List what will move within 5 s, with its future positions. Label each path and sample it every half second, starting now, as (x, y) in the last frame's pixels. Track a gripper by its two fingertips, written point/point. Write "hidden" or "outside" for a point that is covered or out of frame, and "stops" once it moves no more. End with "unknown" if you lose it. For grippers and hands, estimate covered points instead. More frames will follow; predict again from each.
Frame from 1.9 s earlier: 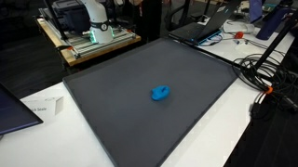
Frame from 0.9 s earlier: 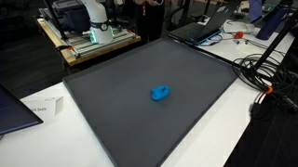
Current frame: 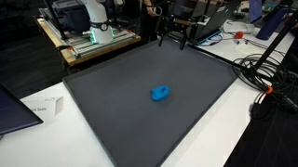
gripper: (160, 45)/(180, 49) (160, 52)/(180, 56) (159, 54)/(179, 57) (157, 64)/(175, 66) (152, 68)/(170, 69) (149, 68)/(166, 70) (148, 71)/(165, 72) (148, 74)/(164, 75) (149, 75)/(165, 77) (149, 75)/(166, 77) (152, 74)/(169, 75)

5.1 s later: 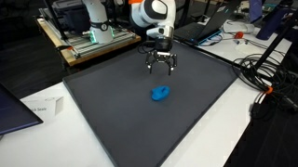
gripper: (152, 74)/(169, 75) (151, 73)/(168, 75) (150, 74)/(167, 76) (152, 71)/(170, 74) (153, 70)/(172, 73) (155, 68)/(175, 71) (155, 70)/(176, 75) (155, 75)/(176, 80) (156, 78)/(176, 82) (156, 83)/(176, 86) (152, 92)/(172, 94)

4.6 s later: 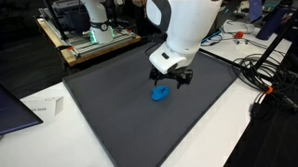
gripper: (156, 84)/(176, 88) (151, 94)/(171, 97) (149, 104)/(169, 105) (144, 107)/(164, 105) (143, 103)/(161, 97) (140, 95)/(158, 86) (140, 82)/(158, 73) (145, 75)/(163, 70) (150, 69)/(168, 67) (156, 60)/(174, 62) (160, 61)/(178, 67)

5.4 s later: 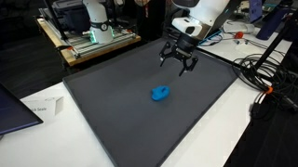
gripper: (162, 66)/(179, 75) (160, 68)/(175, 81) (158, 70)/(170, 85) (160, 70)/(171, 85) (167, 69)/(180, 84) (176, 64)/(194, 75) (182, 55)/(202, 62) (184, 44)/(202, 46) (179, 26)/(197, 23) (172, 5)/(191, 3) outside

